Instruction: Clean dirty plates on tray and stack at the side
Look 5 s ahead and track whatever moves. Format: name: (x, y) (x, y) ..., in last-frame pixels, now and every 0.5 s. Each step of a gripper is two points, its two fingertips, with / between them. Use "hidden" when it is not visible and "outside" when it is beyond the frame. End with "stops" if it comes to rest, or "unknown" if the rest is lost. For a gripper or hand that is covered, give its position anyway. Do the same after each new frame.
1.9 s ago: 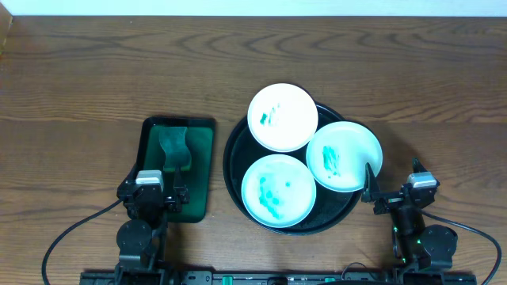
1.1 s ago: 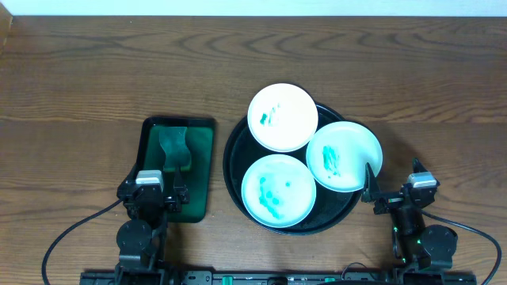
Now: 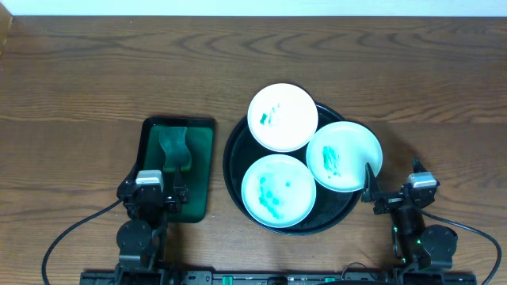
robot's left gripper: (138, 166)/(176, 164) (138, 166)/(176, 164) (138, 166)/(176, 164) (138, 166)/(176, 164) (138, 166)/(176, 164) (139, 165)/(177, 164) (169, 175)/(200, 174) (167, 164)/(200, 160) (158, 169)/(194, 166) (165, 168)/(198, 165) (166, 162)/(199, 159)
robot's right gripper: (367, 164)/(410, 159) (367, 164)/(410, 159) (367, 164)/(410, 159) (367, 164)/(410, 159) (367, 164)/(410, 159) (367, 164)/(410, 159) (367, 164)/(410, 159) (367, 164)/(410, 159) (367, 164)/(410, 159) (367, 164)/(410, 159) (355, 178)/(394, 171)

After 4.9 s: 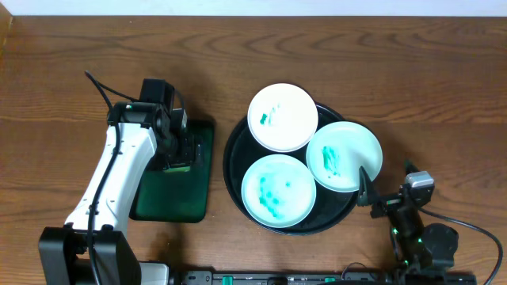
robot's left gripper: (166, 163)/(199, 160) (166, 160)/(199, 157) (168, 142)/(201, 139) (158, 139)/(195, 134) (161, 153)/(186, 147) (164, 145)/(190, 138) (174, 143)/(181, 141) (169, 145)/(185, 142) (161, 159)/(186, 152) (159, 162)/(189, 154) (176, 160)/(178, 159)
robot's right gripper: (360, 170)/(400, 162) (354, 178)/(391, 173) (318, 188)/(353, 185) (307, 195)/(345, 188) (298, 200)/(335, 191) (294, 202)/(329, 193) stops

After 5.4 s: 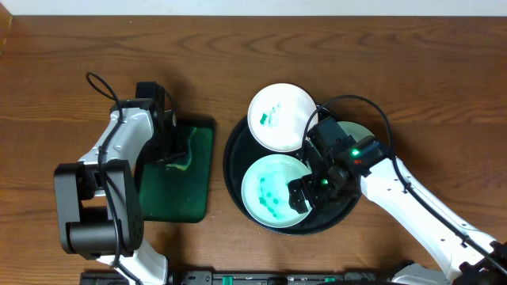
robot's left gripper: (171, 161)/(183, 158) (166, 156)/(187, 151) (161, 143)/(190, 139) (172, 147)/(185, 146) (165, 147)/(193, 143) (165, 151)/(190, 147) (166, 148)/(189, 145) (176, 143)/(178, 143) (165, 143)/(191, 140) (180, 145)/(181, 145) (180, 146)/(181, 146)

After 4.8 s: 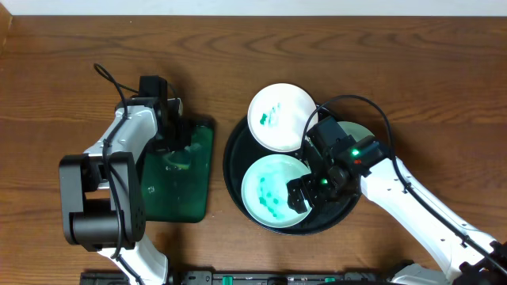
green and yellow sponge: (179, 148) (176, 145) (172, 148) (175, 154) (180, 151) (175, 135) (162, 105) stops
mint plate with green spots: (279, 191) (279, 191) (279, 191) (279, 191) (279, 191) (279, 191) (279, 191) (279, 191) (279, 191) (273, 187) (271, 181)
robot's left gripper: (179, 145)/(181, 145) (177, 145)/(179, 145) (167, 145)/(169, 144) (175, 155)/(177, 155) (178, 152)/(179, 152) (177, 131)/(179, 131) (156, 102)/(159, 102) (156, 106)/(158, 105) (156, 107)/(159, 107) stops
robot's right gripper: (290, 205)/(324, 195) (290, 205)/(324, 195) (290, 205)/(324, 195) (290, 205)/(324, 195) (290, 206)/(324, 195) (290, 206)/(325, 196) (291, 207)/(326, 197) (290, 205)/(325, 195) (291, 202)/(314, 202) (298, 198)/(315, 203) (297, 195)/(309, 200)

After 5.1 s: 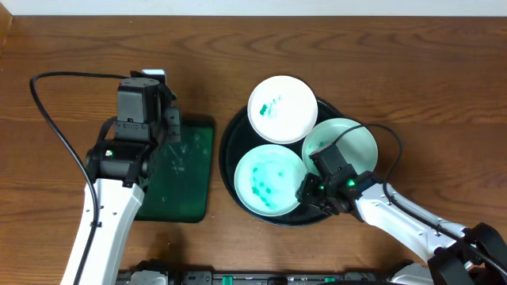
green and yellow sponge: (162, 106) (162, 108) (162, 108) (162, 108) (162, 108) (162, 109) (162, 110) (162, 111) (174, 119) (214, 140) (259, 163)
mint plate with green spots: (271, 180) (269, 175) stops
robot's left gripper: (156, 110)/(159, 110) (156, 112)/(159, 112) (156, 112)/(159, 112) (156, 112)/(159, 112) (156, 113)/(159, 113) (156, 113)/(159, 113) (156, 115)/(159, 114) (156, 115)/(159, 115) (171, 126)/(174, 126) (213, 138)/(215, 138) (262, 164)/(264, 163)
robot's right gripper: (297, 194)/(308, 199) (294, 190)/(304, 194) (294, 187)/(304, 191) (291, 183)/(305, 188) (294, 180)/(306, 184) (295, 177)/(302, 179) (297, 178)/(299, 179) (295, 181)/(295, 181) (297, 184)/(297, 184) stops

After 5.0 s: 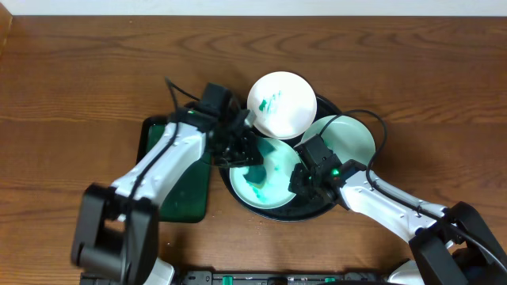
green and yellow sponge: (258, 162) (273, 168) (284, 173) (279, 173) (265, 167) (261, 173) (259, 180) (277, 194) (272, 185) (261, 172) (257, 169)
mint plate with green spots: (265, 173) (265, 173) (265, 174) (265, 174) (265, 174) (266, 178) (266, 182) (266, 185) (267, 185) (265, 184) (263, 183)
white plate with green stain: (282, 105) (282, 105) (282, 105) (282, 105) (282, 105) (275, 108) (268, 112) stops
robot's left gripper: (261, 162)/(262, 162) (274, 167)/(275, 167) (287, 174)/(289, 174) (278, 173)/(280, 173) (257, 166)/(259, 166) (242, 171)/(244, 172) (249, 180)/(251, 181) (284, 196)/(286, 197) (279, 192)/(281, 192) (257, 169)/(259, 169) (240, 168)/(242, 168)

